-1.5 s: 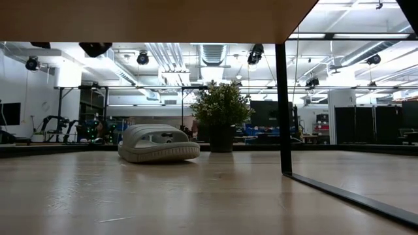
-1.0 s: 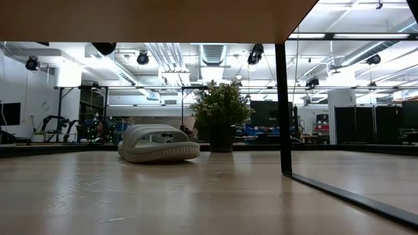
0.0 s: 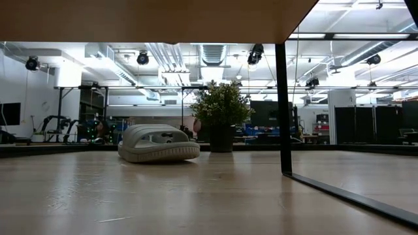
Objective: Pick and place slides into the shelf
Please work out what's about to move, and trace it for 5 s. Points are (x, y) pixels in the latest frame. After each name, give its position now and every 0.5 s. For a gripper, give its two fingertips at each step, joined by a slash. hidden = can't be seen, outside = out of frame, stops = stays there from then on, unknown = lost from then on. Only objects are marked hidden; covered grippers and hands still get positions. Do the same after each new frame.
beige slide sandal: (167, 8) (165, 14) (163, 21) (161, 27) (162, 27) (163, 27) (164, 27) (163, 24) (161, 18) hidden hidden
robot's left gripper: outside outside outside (152, 7)/(152, 5) (156, 21)/(157, 22) (158, 30)/(160, 33) (157, 28)/(157, 28) (159, 24)/(159, 24) (146, 5)/(146, 5) outside outside
robot's right gripper: (187, 2)/(187, 2) (176, 23)/(176, 23) (176, 28)/(176, 28) (179, 31)/(179, 31) (179, 29)/(179, 30) (177, 27)/(177, 27) (175, 25)/(175, 25) (180, 13)/(181, 14) outside (220, 10)/(225, 13) (223, 9)/(228, 12)

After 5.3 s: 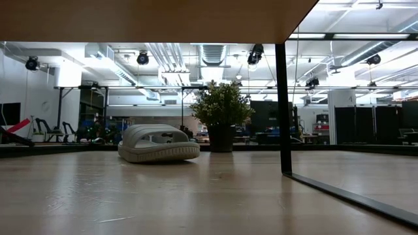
robot's right gripper: (217, 2)/(222, 7) outside outside outside outside outside outside outside outside outside outside

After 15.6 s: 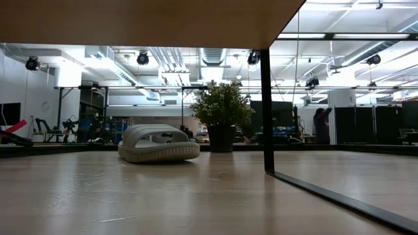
robot's left gripper: outside outside outside outside outside outside outside outside outside (148, 17)/(149, 8) (153, 72)/(156, 63)

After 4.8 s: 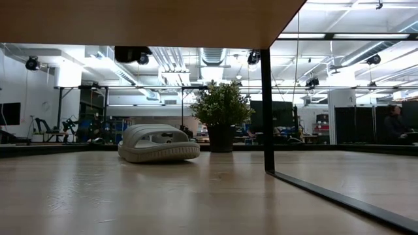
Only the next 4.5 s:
robot's left gripper: (158, 52)/(160, 44) (152, 86)/(155, 77) (157, 94)/(159, 85) (156, 105)/(159, 96) (152, 116)/(158, 101) (146, 133)/(153, 119) (147, 136)/(154, 122) (152, 135)/(157, 121) (155, 132)/(156, 129) (155, 127)/(155, 127)

